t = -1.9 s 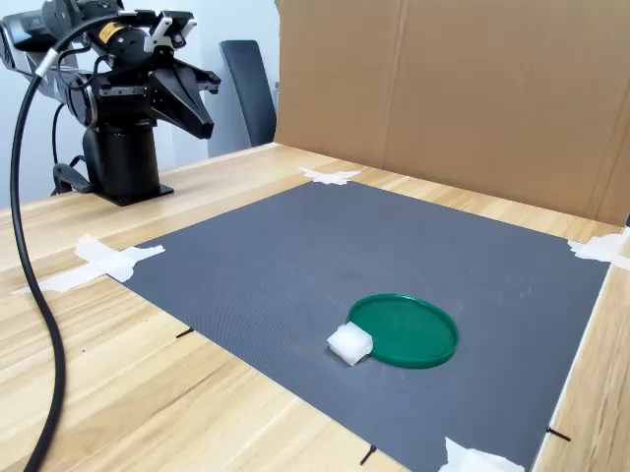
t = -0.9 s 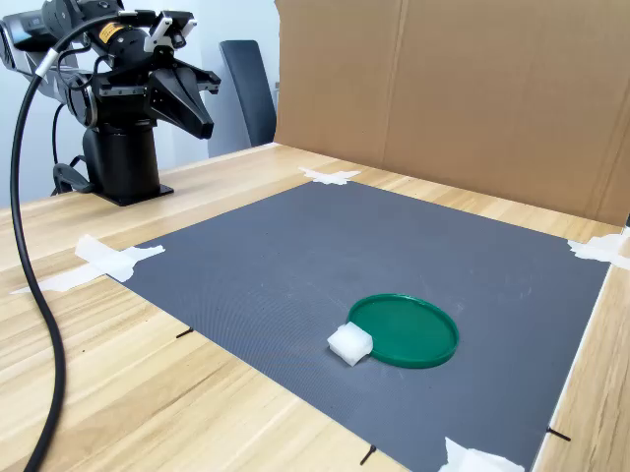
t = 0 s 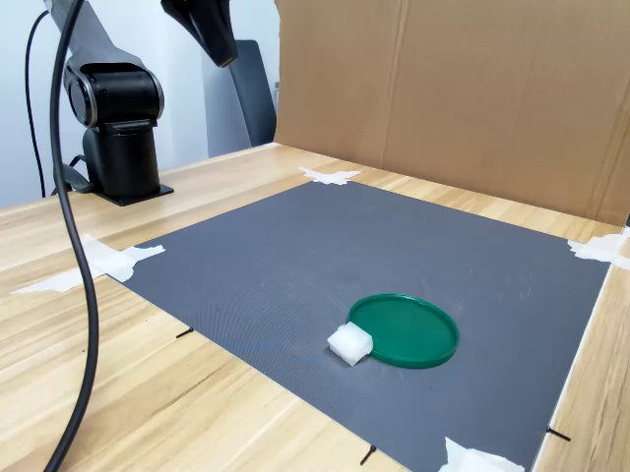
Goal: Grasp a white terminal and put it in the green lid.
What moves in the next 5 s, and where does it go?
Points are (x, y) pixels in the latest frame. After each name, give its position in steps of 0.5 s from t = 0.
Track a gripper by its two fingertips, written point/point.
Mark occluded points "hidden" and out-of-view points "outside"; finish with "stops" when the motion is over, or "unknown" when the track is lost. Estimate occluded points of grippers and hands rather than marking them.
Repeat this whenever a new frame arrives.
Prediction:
black robot gripper: (224, 65)/(232, 61) outside outside outside (282, 47)/(293, 43) (290, 101)/(304, 90) (307, 183)/(313, 170) (327, 235)/(330, 219) (347, 280)/(349, 260) (352, 316)/(355, 294) (350, 352)/(354, 327)

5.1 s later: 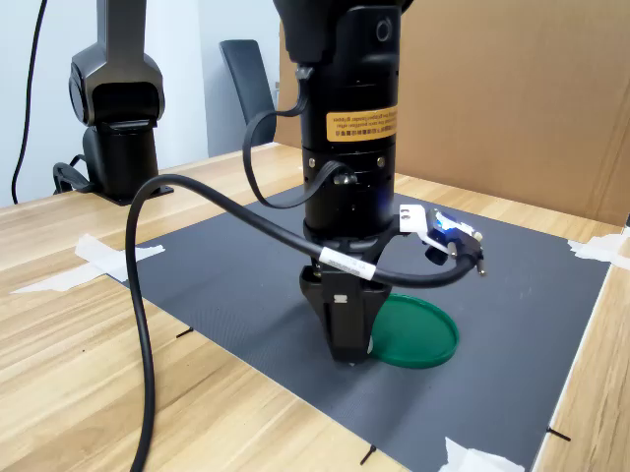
white terminal block: (350, 343) (350, 343) (350, 339) (349, 327) (360, 295) (385, 276) (396, 298) (398, 314) (401, 317) stops
black robot gripper: (349, 359)/(353, 333) (349, 364)/(354, 337) (348, 363)/(352, 337) (349, 348)/(352, 325) (363, 313)/(365, 293) (390, 292)/(390, 275) (401, 314)/(399, 296) (404, 332)/(402, 311) (418, 235)/(415, 218) outside (212, 55)/(219, 52)

